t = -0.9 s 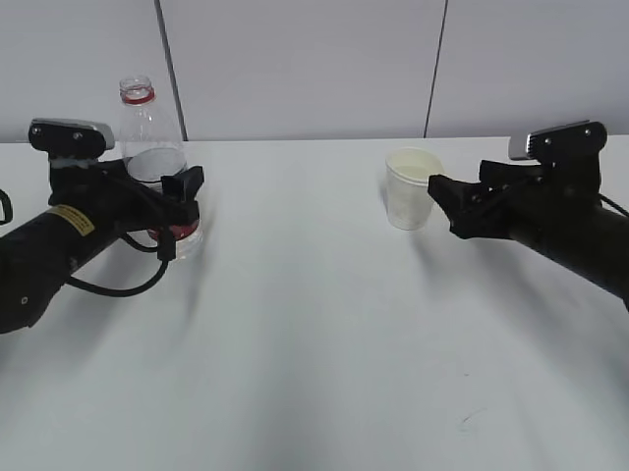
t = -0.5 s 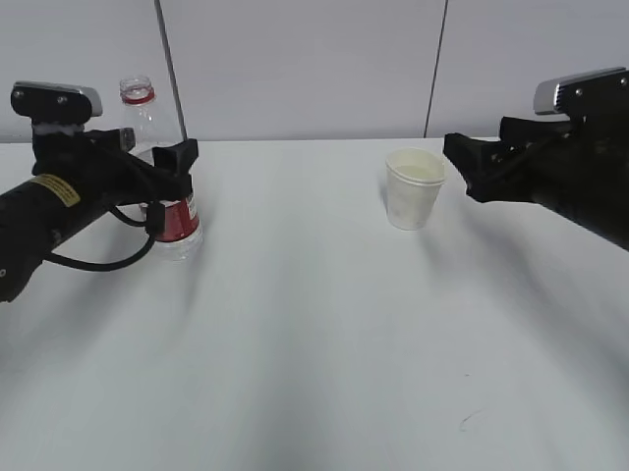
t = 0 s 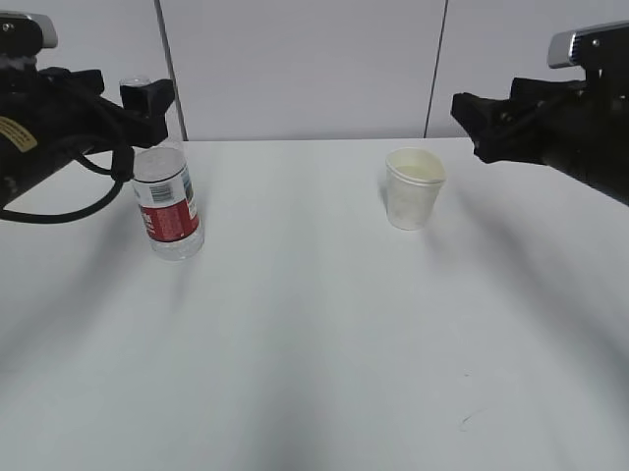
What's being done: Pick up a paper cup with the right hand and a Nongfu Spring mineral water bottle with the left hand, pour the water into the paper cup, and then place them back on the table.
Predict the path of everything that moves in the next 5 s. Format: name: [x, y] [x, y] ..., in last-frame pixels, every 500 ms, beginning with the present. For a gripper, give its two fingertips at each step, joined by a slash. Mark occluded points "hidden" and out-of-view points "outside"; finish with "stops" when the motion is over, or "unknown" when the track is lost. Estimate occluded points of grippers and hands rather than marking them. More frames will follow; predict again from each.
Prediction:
left gripper: [171, 89]/[99, 79] [171, 44]/[97, 34] outside outside [89, 68]/[2, 56] [87, 89]/[1, 81] [85, 105]/[0, 98] outside outside outside outside
right gripper: [455, 103]/[514, 86] [461, 48]/[522, 34] outside outside [529, 76]/[611, 65] [525, 79]/[609, 72] [523, 81]/[607, 77] outside outside outside outside

